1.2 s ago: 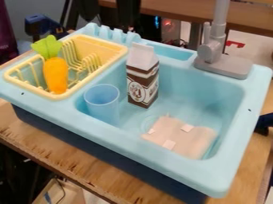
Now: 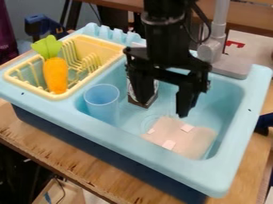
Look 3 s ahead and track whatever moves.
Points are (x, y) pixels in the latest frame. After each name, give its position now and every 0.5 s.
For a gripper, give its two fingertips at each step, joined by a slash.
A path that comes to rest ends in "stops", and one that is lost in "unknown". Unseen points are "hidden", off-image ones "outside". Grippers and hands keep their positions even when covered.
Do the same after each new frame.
beige folded cloth: (179, 139) (179, 139) (179, 139) (181, 137) (185, 134) (189, 131) (191, 129)
black robot gripper: (144, 103)/(183, 117) (146, 119)/(181, 133) (147, 135)/(180, 149) (152, 135)/(184, 149) (158, 125)/(190, 138) (165, 115)/(196, 127) (168, 109)/(199, 120)

